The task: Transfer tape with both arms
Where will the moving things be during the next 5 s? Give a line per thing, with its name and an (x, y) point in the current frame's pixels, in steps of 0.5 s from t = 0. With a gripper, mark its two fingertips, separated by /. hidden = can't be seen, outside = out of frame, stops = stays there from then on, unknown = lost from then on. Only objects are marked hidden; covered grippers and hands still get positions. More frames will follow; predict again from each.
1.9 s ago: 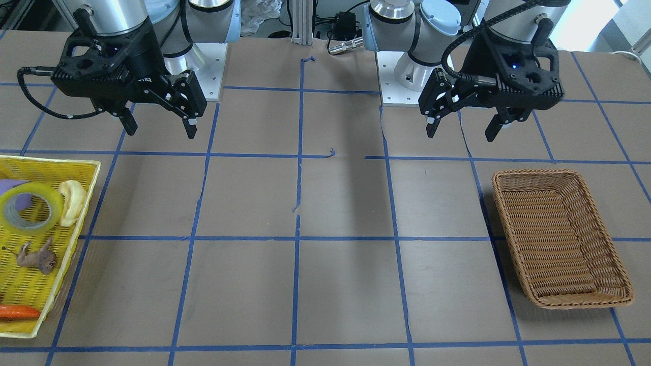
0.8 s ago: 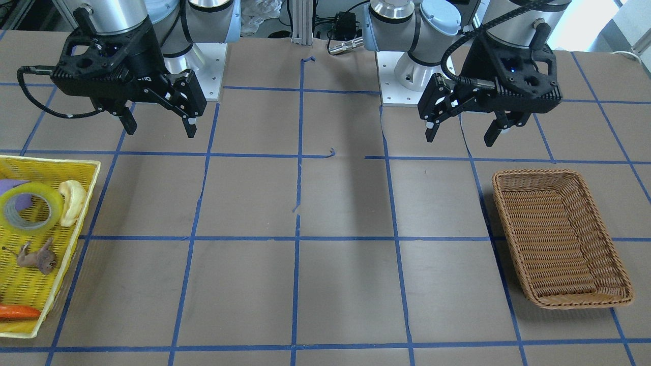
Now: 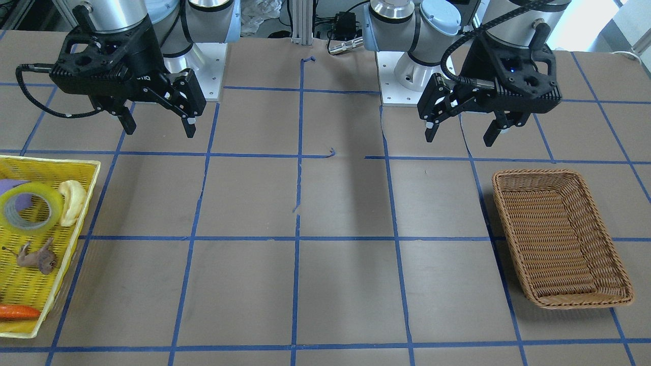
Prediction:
yellow tape roll: (31, 207) (31, 207) (31, 207) (31, 207) (31, 207) (31, 207) (31, 207) (31, 207) (31, 207) (32, 210) (47, 230)
robot's right gripper: (190, 134)/(135, 131) (188, 131)/(133, 128) (189, 130)/(134, 127) (188, 131)/(134, 127) (178, 130)/(124, 127) (90, 159)/(40, 154) (35, 173)/outside (67, 180)/(28, 196) (66, 180)/(32, 206) (61, 186)/(47, 197) (38, 199)/(29, 205)

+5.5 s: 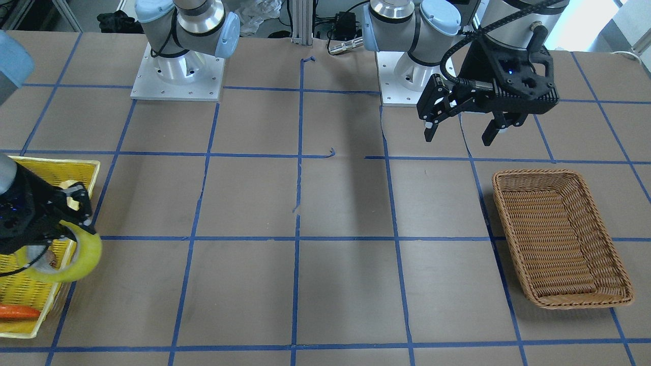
yellow tape roll: (63, 252) (183, 275) (252, 283) (289, 281) (294, 283) (294, 284) (294, 284) (294, 284) (294, 284) (295, 284) (301, 283)
robot's left gripper: (482, 143)/(429, 139) (482, 143)/(429, 139) (482, 143)/(429, 139) (482, 142)/(429, 139) (483, 143)/(430, 139) (479, 154)/(428, 151) (468, 186)/(419, 186) (434, 228)/(389, 232) (375, 259)/(333, 266) (327, 275)/(289, 283) (322, 283)/(295, 287)
robot's right gripper: (94, 231)/(83, 238) (215, 258)/(205, 265) (291, 261)/(282, 267) (313, 261)/(305, 267) (314, 264)/(306, 271) (317, 254)/(287, 279) (307, 246)/(270, 274) (256, 262)/(211, 288) (226, 271)/(178, 295) (213, 260)/(164, 281) (166, 195)/(113, 209)

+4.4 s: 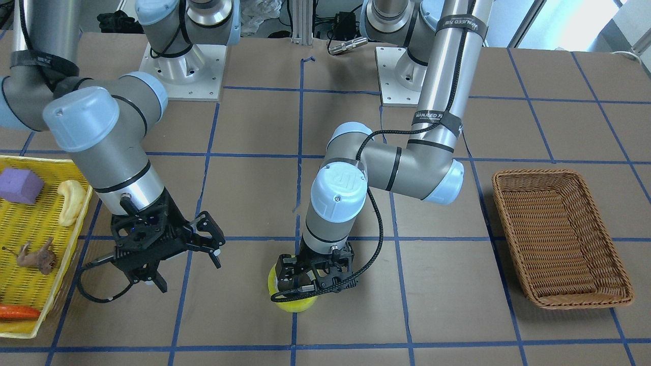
yellow tape roll: (294, 284) (300, 283) (306, 283) (352, 277) (437, 264) (534, 235) (560, 230) (560, 234) (559, 239) (552, 242) (550, 242)
robot's left gripper: (330, 273)/(291, 281) (321, 282)/(292, 287) (324, 284)/(315, 285) (366, 278)/(357, 280) (463, 262)/(453, 263) (562, 235)/(553, 235) (593, 230)/(584, 228) (590, 230)/(582, 228) (581, 243)/(573, 242) (590, 249)/(565, 244) (597, 229)/(552, 216)
robot's right gripper: (217, 264)/(168, 286) (171, 205)/(119, 221) (155, 142)/(100, 148) (178, 133)/(123, 133) (179, 130)/(124, 130) stops

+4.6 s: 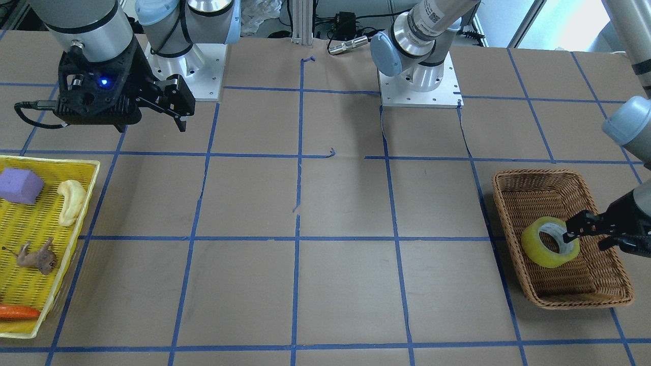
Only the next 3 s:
robot's left gripper: (595, 247)/(565, 241) (590, 227)/(544, 214) (508, 175)/(458, 166) (492, 113)/(439, 106) (482, 116)/(430, 110) (483, 130)/(431, 125) (483, 132)/(430, 126)

